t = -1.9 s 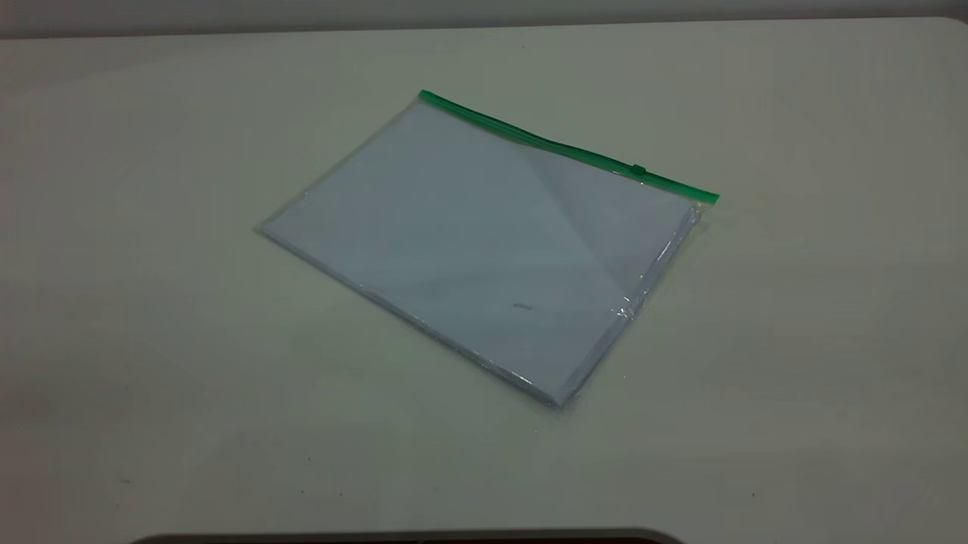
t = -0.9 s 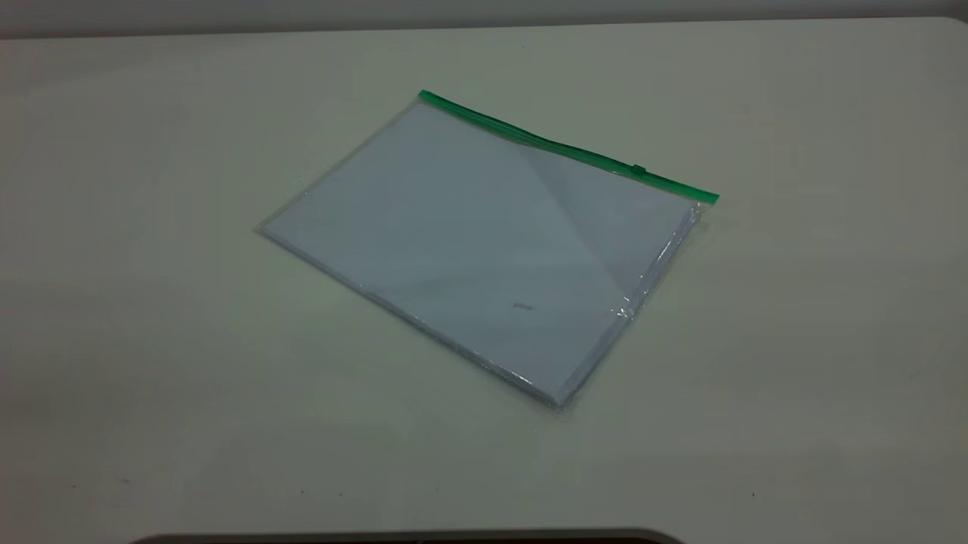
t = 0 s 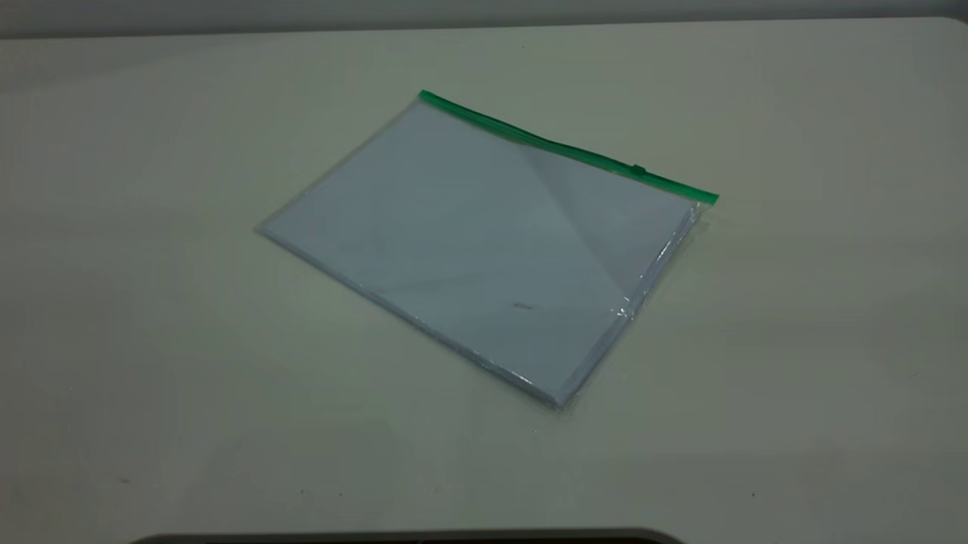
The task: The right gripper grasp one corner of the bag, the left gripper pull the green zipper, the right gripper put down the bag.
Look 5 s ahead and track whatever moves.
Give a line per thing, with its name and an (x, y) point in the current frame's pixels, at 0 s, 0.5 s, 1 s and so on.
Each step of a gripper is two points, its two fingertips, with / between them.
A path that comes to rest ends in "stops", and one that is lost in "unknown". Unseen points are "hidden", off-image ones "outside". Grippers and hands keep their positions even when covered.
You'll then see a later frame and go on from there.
robot's left gripper: outside outside outside outside outside outside outside outside outside outside outside/(362, 15)
robot's right gripper: outside outside outside (807, 99)/(864, 109) (700, 157)/(742, 173) (687, 186)/(721, 206) (678, 199)/(711, 216) (676, 215)/(710, 232) (639, 209)/(673, 220) (649, 207)/(651, 207) (646, 170)/(648, 169)

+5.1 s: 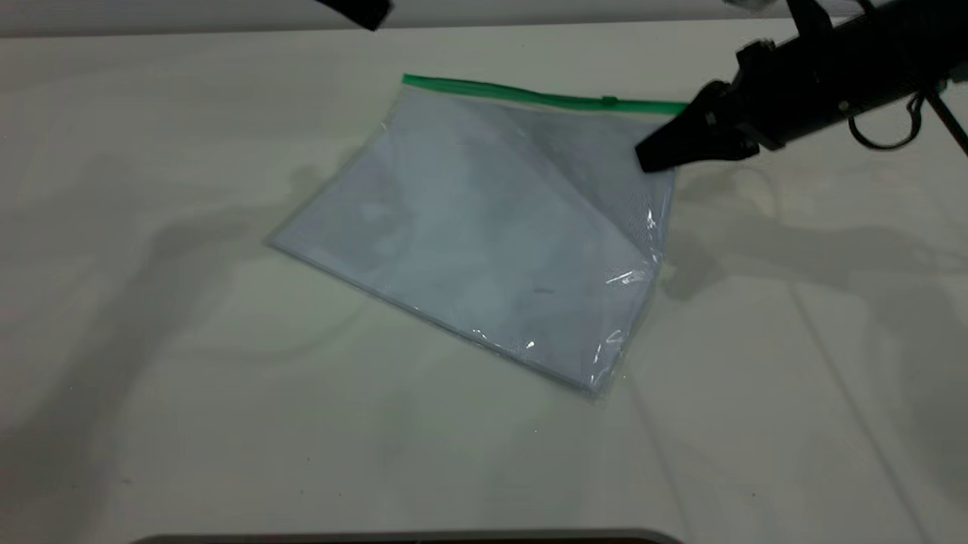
clear document bag with green zipper: (492, 221) (456, 219) (441, 220) (437, 219) (437, 219) (437, 219) (436, 219) (446, 216) (480, 208) (494, 204) (490, 203)
robot's left gripper: outside/(381, 16) (446, 11)/(458, 42) (519, 48)/(522, 90) (525, 62)/(527, 96) (541, 60)/(542, 76) (533, 67)/(534, 84) (532, 75)/(532, 79) (517, 70)/(517, 74) (467, 66)/(467, 70) (401, 81)/(401, 85) (339, 84)/(340, 87)
robot's right gripper: (644, 160)/(645, 160) (587, 140)/(588, 139) (573, 136)/(574, 135) (573, 136)/(574, 135) (573, 136)/(574, 135) (572, 136)/(573, 135) (571, 134)/(572, 133) (575, 123)/(576, 122) (622, 76)/(623, 76) (641, 67)/(642, 67) (642, 66)/(643, 66)

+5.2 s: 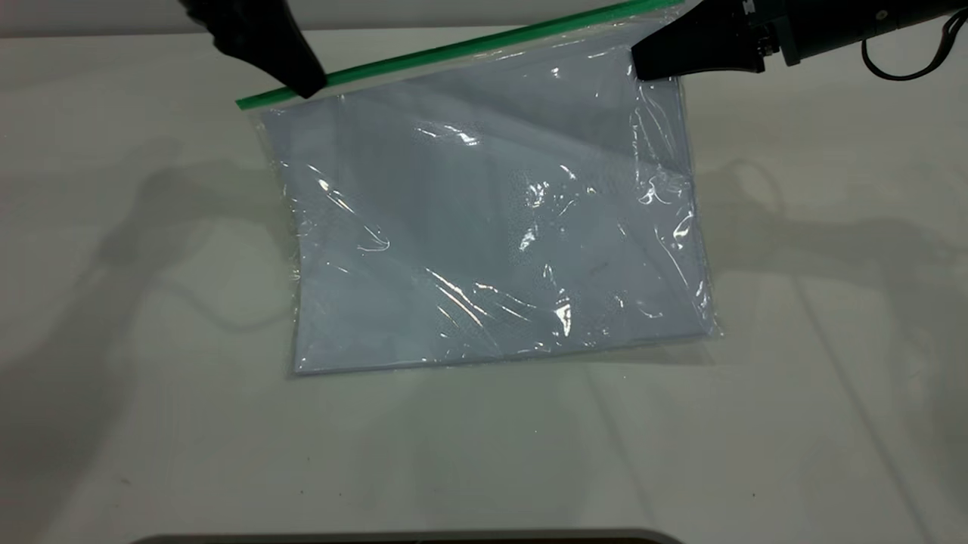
clear document bag with green zipper: (489, 202) (490, 204) (490, 206) (500, 255) (499, 267) stops
robot's left gripper: (310, 85)/(311, 87) (274, 102)/(274, 105) (269, 104)/(270, 108) (261, 83)/(272, 104) outside outside outside outside outside outside outside
robot's right gripper: (642, 64)/(643, 64) (642, 64)/(643, 64) (643, 65)/(646, 66) (652, 66)/(677, 72) outside outside outside outside outside outside outside

